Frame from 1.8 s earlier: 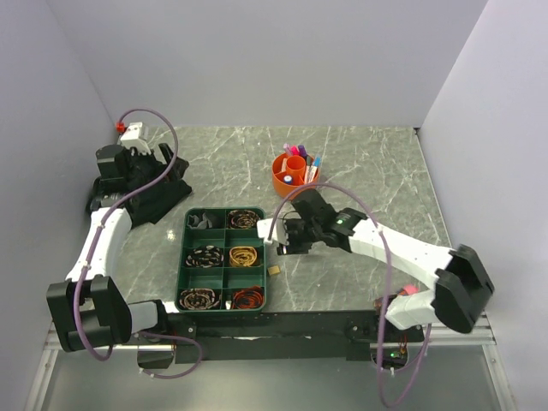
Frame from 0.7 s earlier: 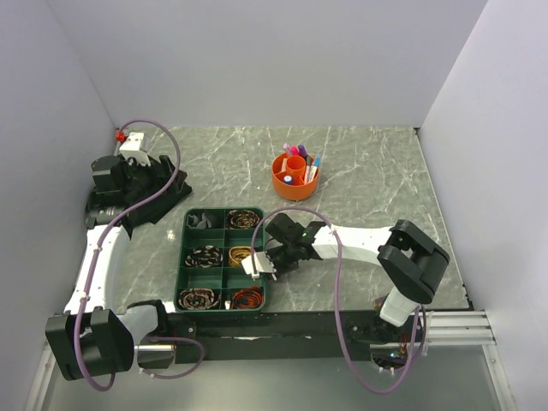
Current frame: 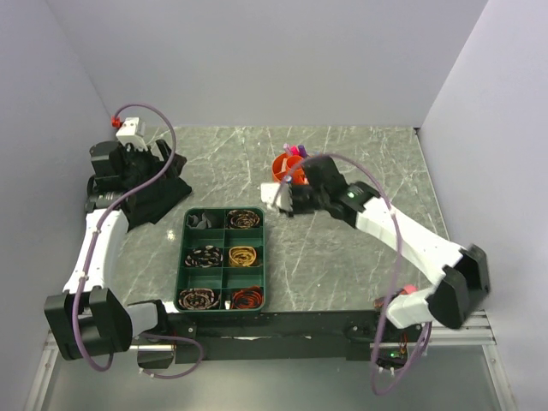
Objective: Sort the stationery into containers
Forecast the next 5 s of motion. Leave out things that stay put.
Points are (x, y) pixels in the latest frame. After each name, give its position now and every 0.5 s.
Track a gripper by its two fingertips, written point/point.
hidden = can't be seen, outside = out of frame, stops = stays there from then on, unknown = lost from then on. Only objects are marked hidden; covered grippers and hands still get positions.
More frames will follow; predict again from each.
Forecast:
clear tube with pink cap: (396, 298) (396, 298) (396, 298) (396, 298) (396, 298) (396, 298) (397, 298) (397, 298) (386, 284) (369, 259) (349, 220)
robot's left gripper: (159, 158)/(185, 158) (159, 151)/(184, 151) (159, 152)/(185, 152) (159, 152)/(185, 152) (160, 152)/(185, 151) (184, 160)/(208, 167) (217, 159)/(238, 169) (226, 162)/(247, 172) (230, 159)/(250, 168) (242, 161)/(261, 174) (268, 173)/(282, 190)
robot's right gripper: (287, 203)/(287, 199) (272, 153)/(273, 149) (282, 164)/(283, 160) (284, 165)/(285, 156) (288, 164)/(291, 154) (373, 234)/(370, 219) (395, 283)/(388, 266) (411, 295)/(408, 278) (402, 298)/(399, 283) (379, 257)/(376, 243) (360, 233)/(356, 219)

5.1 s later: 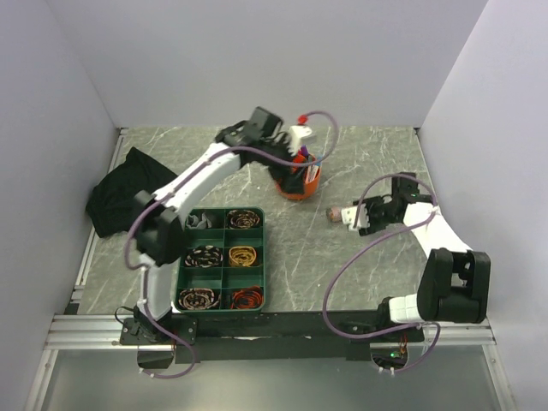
clear tube with pink cap: (345, 212) (342, 188) (338, 165) (339, 148) (345, 185) (367, 247) (431, 314) (465, 336) (459, 332) (452, 326) (444, 320)
robot's left gripper: (292, 173)/(304, 192) (328, 179)/(332, 201) (299, 139)/(312, 163) (247, 132)/(268, 155) (248, 144)/(268, 166) (272, 163)/(282, 190) (265, 171)/(277, 196) (260, 164)/(274, 190) (253, 164)/(268, 188) stops
robot's right gripper: (362, 223)/(359, 208) (383, 192)/(394, 180) (353, 176)/(363, 166) (340, 129)/(356, 114) (332, 145)/(343, 126) (359, 141)/(376, 127) (403, 216)/(423, 202) (421, 245)/(451, 254) (438, 284)/(470, 300) (449, 301)/(482, 315) (427, 292)/(456, 306)

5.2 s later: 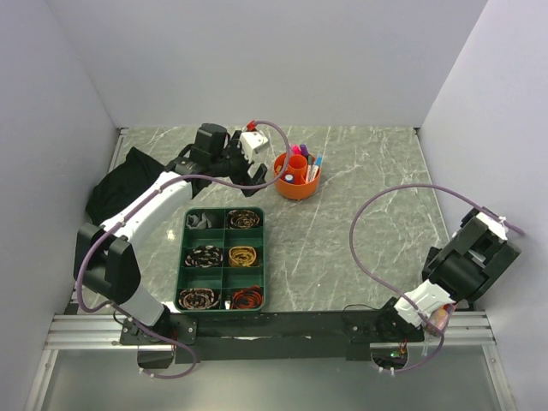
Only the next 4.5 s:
clear tube with pink cap: (441, 318) (440, 318) (428, 298) (416, 266) (396, 230) (379, 200) (349, 171) (305, 147) (295, 147) (295, 153)
robot's left gripper: (251, 162)/(267, 184) (252, 160)/(268, 183) (252, 160)/(268, 182) (252, 160)/(269, 182) (253, 156)/(270, 177) (249, 154)/(267, 175) (218, 142)/(241, 157) (212, 144)/(236, 158) stops
robot's right gripper: (424, 290)/(452, 304) (424, 301)/(452, 313) (427, 299)/(442, 302) (408, 258)/(421, 257) (384, 213)/(395, 209) (371, 197)/(382, 192) (342, 158)/(353, 150) (295, 144)/(303, 136) (291, 139)/(299, 132) (292, 150)/(300, 142)

